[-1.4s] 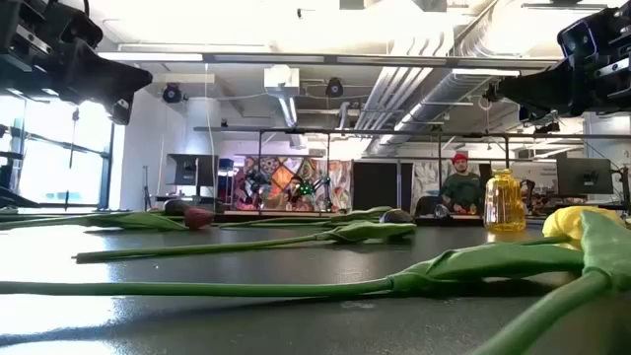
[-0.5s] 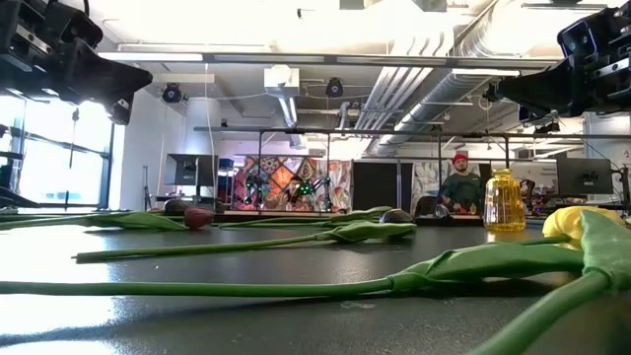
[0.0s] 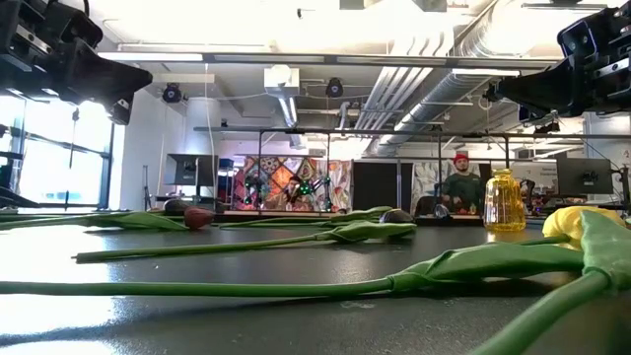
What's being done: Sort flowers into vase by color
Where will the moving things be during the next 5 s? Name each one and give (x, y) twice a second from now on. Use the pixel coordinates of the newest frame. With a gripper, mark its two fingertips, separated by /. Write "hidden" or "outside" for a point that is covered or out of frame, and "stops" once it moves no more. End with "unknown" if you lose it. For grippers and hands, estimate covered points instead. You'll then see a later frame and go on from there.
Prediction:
yellow tulip with green stem: hidden hidden hidden hidden hidden hidden hidden hidden hidden (548, 227) (508, 200)
left gripper: (152, 77)/(148, 76) (155, 76)/(151, 74) (158, 75)/(154, 72) (161, 74)/(158, 70) (175, 74)/(170, 62) (186, 92)/(183, 78) (193, 107)/(191, 95) (194, 111)/(193, 100) (194, 112)/(193, 101) (194, 113)/(193, 101) (192, 122)/(192, 112)
right gripper: (497, 87)/(501, 85) (492, 89)/(495, 86) (487, 91)/(490, 87) (482, 93)/(484, 89) (505, 147)/(510, 143) (489, 154)/(499, 149) (528, 178)/(537, 176) (561, 206)/(585, 205) (575, 224)/(608, 222) (552, 231)/(565, 230) (498, 193)/(504, 192)

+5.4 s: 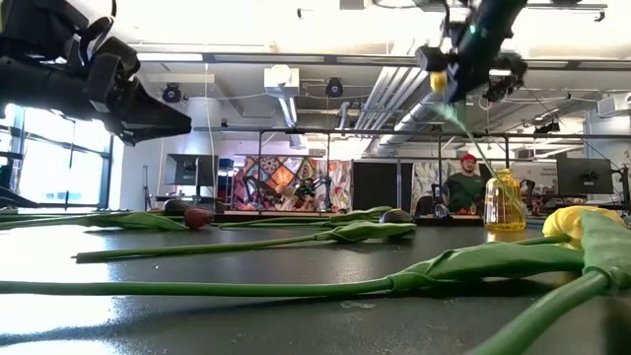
left gripper: (190, 129)/(190, 120) (186, 142)/(186, 134) (182, 155)/(183, 147) (179, 165)/(181, 157) (186, 147)/(189, 136) (187, 142)/(191, 130) (187, 142)/(191, 130) (187, 143)/(191, 131) (186, 143)/(191, 131) (189, 145)/(194, 134) (222, 133)/(227, 123)

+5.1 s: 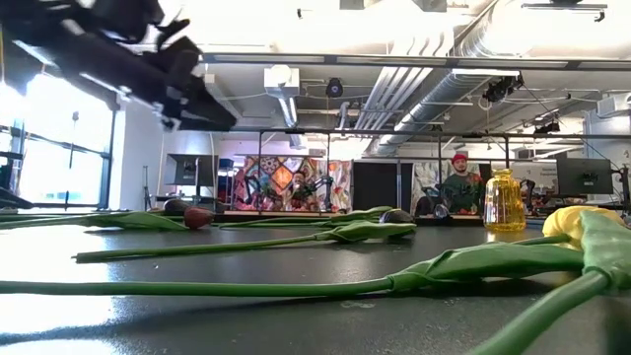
yellow tulip with green stem: (327, 219) (327, 219) (327, 219) (327, 219) (330, 209) (330, 142) (324, 74) (317, 47) (307, 61) (268, 71) (250, 63)
left gripper: (230, 129)/(236, 120) (274, 170)/(279, 165) (298, 205)/(303, 202) (294, 219)/(299, 218) (299, 211)/(303, 209) (308, 154)/(311, 149) (314, 92)/(315, 87) (311, 63)/(312, 58) (296, 85)/(297, 80) (257, 96)/(258, 92) (242, 89)/(242, 85)
right gripper: outside outside (449, 23)/(459, 33) (454, 18)/(462, 29) (451, 23)/(460, 33) (427, 35)/(441, 42) (399, 43)/(416, 47) (388, 37)/(405, 39) (321, 15)/(337, 23) (271, 48)/(289, 58) (247, 48)/(267, 63)

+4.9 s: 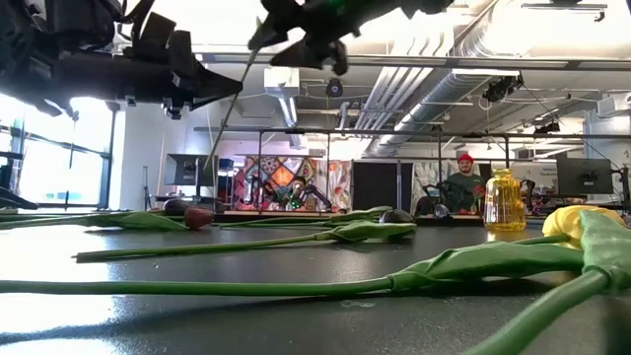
yellow tulip with green stem: (250, 63) (250, 63) (284, 52) (315, 25) hidden (541, 21) (561, 15) hidden hidden hidden hidden
left gripper: (242, 89)/(242, 85) (242, 89)/(242, 85) (244, 96)/(245, 90) (246, 117)/(247, 112) (246, 128)/(248, 123) (247, 128)/(249, 122) (246, 134)/(249, 126) (242, 149)/(245, 141) (245, 142)/(249, 132) (250, 129)/(255, 118) (255, 115)/(261, 103)
right gripper: (248, 47)/(270, 63) (244, 51)/(255, 61) (279, 66)/(286, 71) (313, 51)/(318, 54) outside (535, 28)/(540, 31) (567, 24)/(573, 27) outside outside outside outside

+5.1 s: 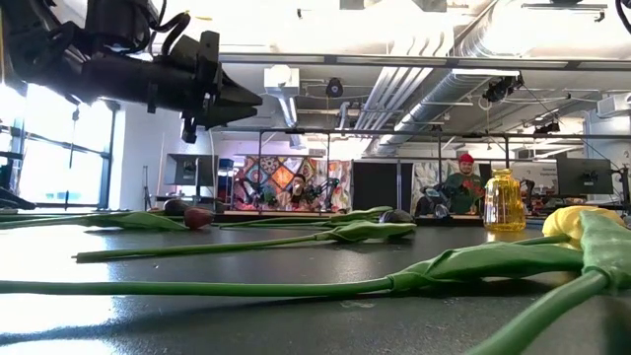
left gripper: (256, 112)/(262, 101) (258, 107)/(264, 96) (259, 101)/(263, 89) (259, 102)/(263, 90) (258, 100)/(262, 88) (258, 100)/(262, 88) (258, 100)/(263, 88) (258, 100)/(263, 88) (269, 102)/(274, 90) (294, 104)/(298, 89) (345, 116)/(350, 98)

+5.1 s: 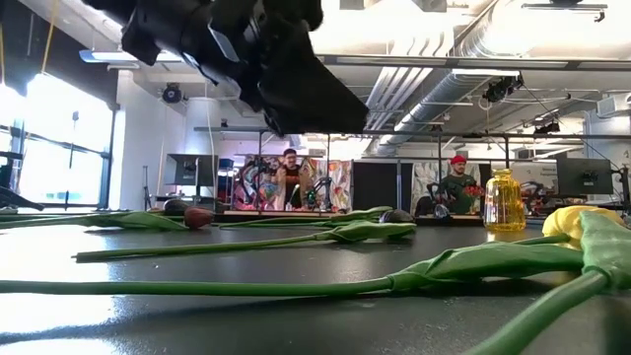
yellow tulip with green stem: (404, 272) (404, 272) (401, 272) (389, 267) (387, 213) (390, 129) (393, 44) hidden hidden hidden (448, 8)
left gripper: (362, 130)/(368, 110) (406, 241)/(432, 213) (412, 288)/(426, 270) (370, 286)/(382, 272) outside outside outside outside outside outside outside

